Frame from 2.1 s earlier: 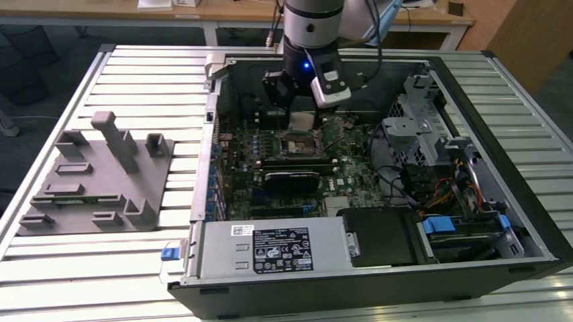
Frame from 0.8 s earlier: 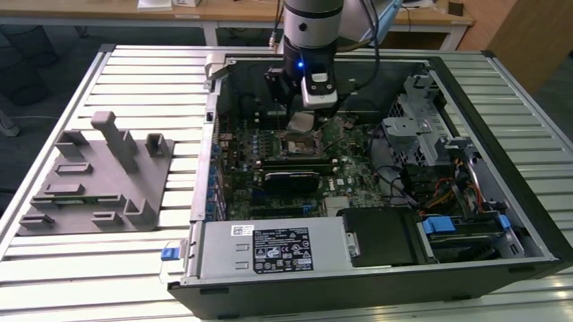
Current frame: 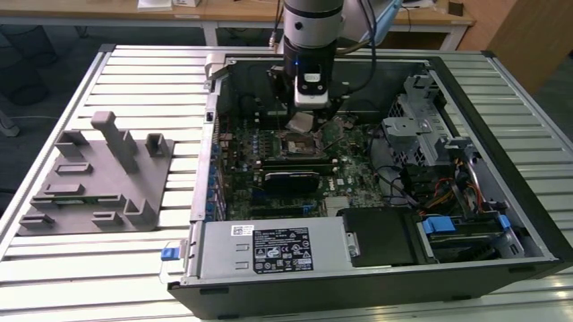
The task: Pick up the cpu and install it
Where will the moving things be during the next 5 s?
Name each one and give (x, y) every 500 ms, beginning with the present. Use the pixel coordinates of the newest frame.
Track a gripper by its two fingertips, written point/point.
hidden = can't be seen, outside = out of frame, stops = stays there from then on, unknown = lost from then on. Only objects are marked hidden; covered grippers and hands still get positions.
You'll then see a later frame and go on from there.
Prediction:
gripper: (313, 133)/(293, 124) (313, 134)/(294, 124) (312, 135)/(295, 124) (312, 136)/(296, 124) (312, 137)/(297, 124) (311, 138)/(298, 124) (310, 139)/(299, 124) (309, 140)/(300, 124) stops

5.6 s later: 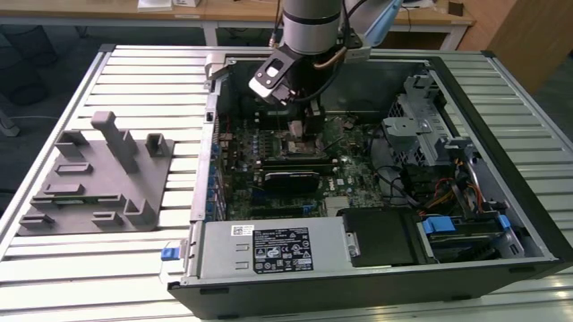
square silver CPU: (301, 128) (301, 131) (301, 134) (302, 136) (302, 137) (301, 138) stops
gripper: (306, 144)/(302, 128) (307, 147)/(302, 130) (307, 149)/(302, 133) (306, 152)/(302, 135) (306, 152)/(302, 136) (305, 152)/(301, 136) stops

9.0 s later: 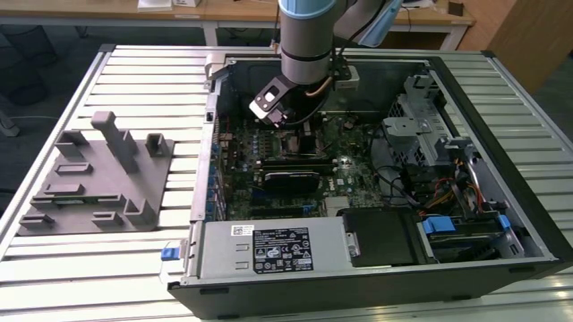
gripper: (302, 158)/(299, 140) (302, 158)/(299, 140) (302, 157)/(299, 139) (302, 156)/(299, 138) (302, 156)/(299, 138) (302, 155)/(299, 137) (302, 153)/(300, 135) (302, 153)/(300, 134) (302, 152)/(300, 135) (302, 149)/(300, 139) (301, 145)/(301, 142)

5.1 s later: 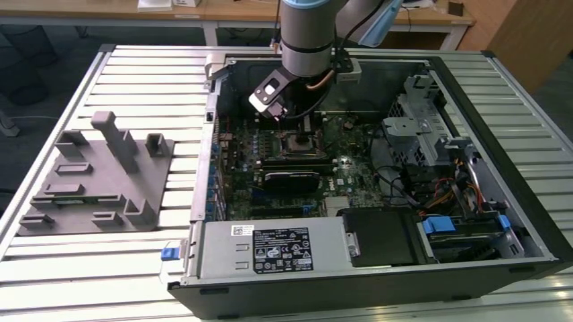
gripper: (301, 145)/(301, 143) (301, 144)/(301, 144) (301, 145)/(301, 144) (301, 145)/(301, 145) (301, 146)/(301, 145) (301, 146)/(301, 146) (301, 146)/(301, 146) (301, 144)/(301, 144) (302, 140)/(302, 139) (303, 134)/(303, 134) (304, 129)/(304, 129)

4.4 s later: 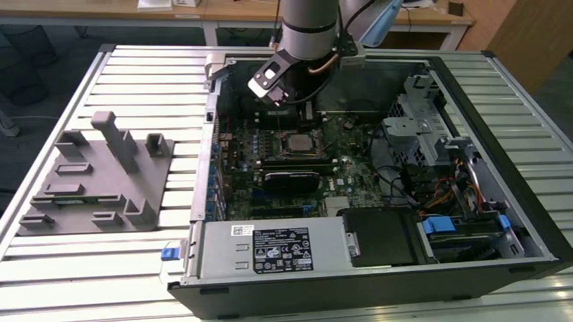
gripper: (302, 135)/(302, 135) (304, 130)/(304, 130) (304, 128)/(304, 128) (304, 128)/(304, 128) (304, 128)/(304, 128) (304, 128)/(304, 127) (305, 125)/(305, 125) (305, 124)/(305, 124) (310, 124)/(310, 124) (319, 124)/(318, 124) (326, 124)/(326, 124)

